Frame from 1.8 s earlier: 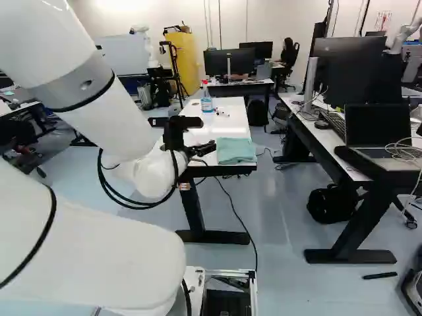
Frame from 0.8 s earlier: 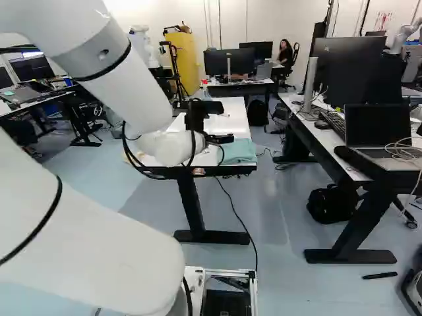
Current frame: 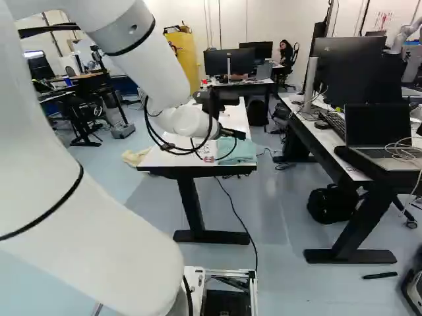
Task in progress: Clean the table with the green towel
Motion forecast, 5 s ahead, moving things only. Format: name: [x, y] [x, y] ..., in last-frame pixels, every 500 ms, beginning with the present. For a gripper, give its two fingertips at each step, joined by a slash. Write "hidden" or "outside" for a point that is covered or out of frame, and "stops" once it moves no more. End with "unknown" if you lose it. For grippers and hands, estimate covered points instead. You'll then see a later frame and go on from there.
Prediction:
green towel: [236, 150] [236, 150] [236, 150] [236, 150] [236, 150] [236, 150] [236, 149] [235, 149] [231, 143] [222, 137] [212, 136]
robot's right gripper: [216, 135]/[244, 138] [221, 135]/[248, 139] [224, 133]/[251, 137] [225, 138]/[251, 142] [226, 144]/[251, 148] [229, 145]/[247, 149] [238, 148]/[239, 148] [238, 142]/[239, 143] [233, 135]/[234, 135] [223, 129]/[224, 129] [214, 127]/[215, 127]

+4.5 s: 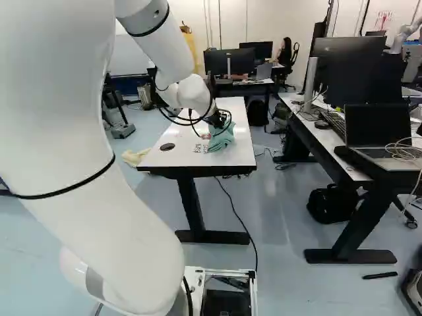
green towel: [222, 137] [212, 136] [212, 140] [212, 144] [213, 145] [213, 146] [208, 147] [200, 148] [195, 152] [198, 156] [205, 157]
robot's right gripper: [223, 129]/[224, 129] [214, 127]/[215, 127] [214, 131]/[215, 131] [214, 137]/[215, 137] [214, 141]/[215, 141] [214, 145]/[215, 145] [207, 144]/[208, 144] [198, 144]/[199, 144] [193, 148]/[194, 148] [198, 152]/[199, 152] [208, 153]/[209, 153]

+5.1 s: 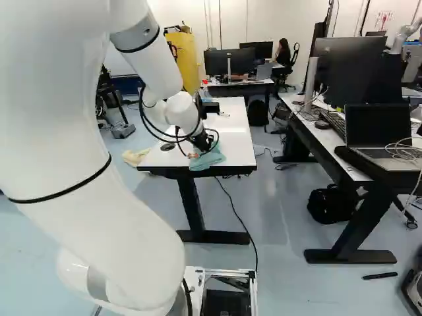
green towel: [206, 157] [211, 153] [211, 150] [204, 148] [198, 149] [196, 154] [198, 158] [206, 156] [210, 151] [203, 150] [196, 149]
robot's right gripper: [210, 153]/[211, 153] [216, 149]/[217, 149] [212, 145]/[213, 145] [204, 143]/[205, 143] [196, 145]/[196, 145] [194, 150]/[195, 150] [200, 153]/[200, 153] [210, 151]/[211, 151] [210, 147]/[211, 147] [203, 144]/[204, 144] [194, 145]/[195, 145]

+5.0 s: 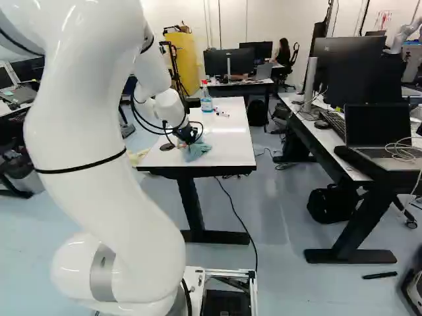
green towel: [196, 149] [193, 149] [192, 148] [189, 151] [188, 156] [190, 157] [192, 157] [193, 156] [192, 147] [187, 142] [182, 138]
robot's right gripper: [194, 145]/[195, 145] [193, 144]/[193, 144] [191, 139]/[192, 139] [188, 142]/[189, 142] [187, 146]/[188, 146] [190, 146]/[191, 146] [191, 146]/[192, 146] [194, 146]/[195, 146] [192, 137]/[193, 137] [187, 133]/[188, 133] [181, 130]/[182, 129]

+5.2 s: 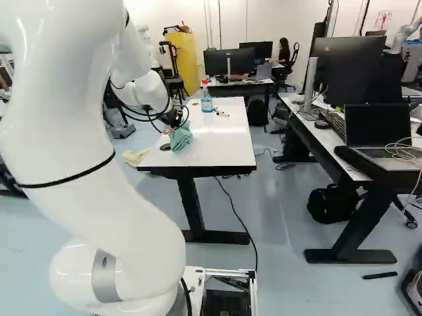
robot's right gripper: [180, 128]/[181, 128] [178, 124]/[178, 124] [177, 126]/[178, 126] [179, 129]/[179, 129] [180, 133]/[180, 133] [180, 134]/[180, 134] [181, 132]/[182, 132] [177, 130]/[178, 130] [172, 132]/[172, 132] [171, 136]/[172, 136] [178, 136]/[179, 136]

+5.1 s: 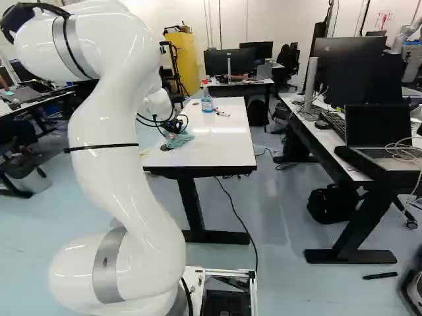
green towel: [178, 139] [178, 136] [177, 134] [174, 136] [176, 138] [179, 140] [181, 142] [180, 146] [178, 150] [177, 153] [177, 153]
robot's right gripper: [180, 136]/[181, 136] [183, 133]/[183, 133] [178, 131]/[179, 131] [174, 133]/[174, 133] [177, 136]/[177, 136] [181, 137]/[182, 137] [182, 134]/[183, 134] [180, 138]/[181, 138] [177, 143]/[178, 143] stops

